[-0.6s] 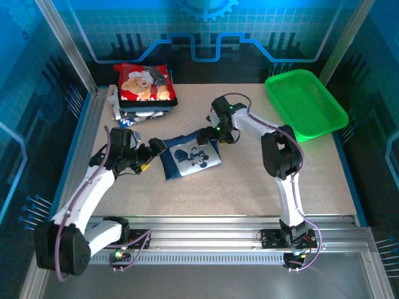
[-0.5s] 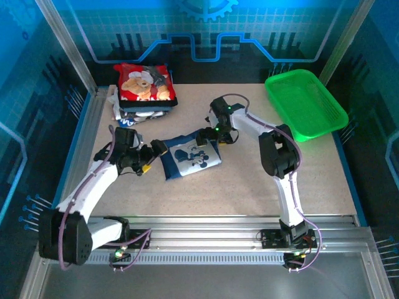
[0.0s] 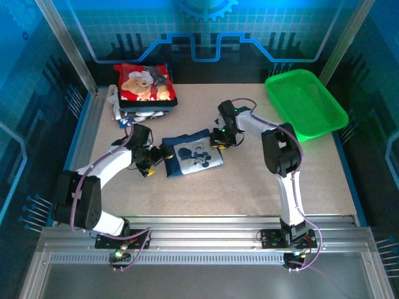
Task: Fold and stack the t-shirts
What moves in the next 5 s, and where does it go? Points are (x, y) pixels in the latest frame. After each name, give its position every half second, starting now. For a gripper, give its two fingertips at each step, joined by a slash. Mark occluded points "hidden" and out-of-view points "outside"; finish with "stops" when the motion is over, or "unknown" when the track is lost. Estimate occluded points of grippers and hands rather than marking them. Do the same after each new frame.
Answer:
folded navy t-shirt with white cartoon print: (192, 154) (195, 153) (197, 152) (214, 143) (204, 115) (203, 90) (178, 71) (162, 69) (148, 69) (147, 77) (146, 82)
left gripper: (171, 156)/(153, 172) (176, 156)/(162, 166) (181, 155)/(171, 161) (193, 139)/(190, 141) (199, 110)/(196, 113) (199, 83)/(196, 87) (175, 67)/(172, 71) (153, 64)/(150, 69) (132, 62)/(128, 68) (113, 61)/(103, 77) (114, 95)/(103, 112)
right gripper: (213, 146)/(221, 148) (213, 139)/(224, 142) (213, 132)/(228, 137) (226, 140)/(245, 145) (239, 136)/(257, 144) (240, 138)/(259, 146) (241, 136)/(259, 145) (239, 133)/(256, 143) (238, 131)/(254, 140) (243, 132)/(257, 139) (253, 143)/(265, 148)

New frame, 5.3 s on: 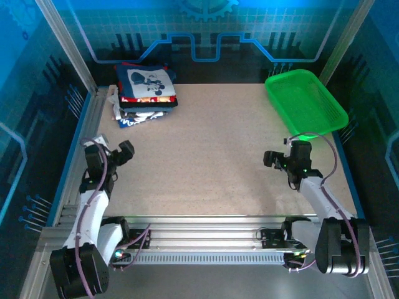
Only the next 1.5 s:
left gripper: (132, 147)/(125, 157) (139, 147)/(136, 155) (150, 145)/(147, 153) (150, 142)/(147, 151)
right gripper: (265, 159)/(274, 163) (262, 151)/(267, 154) (255, 147)/(259, 151) (253, 145)/(257, 149)

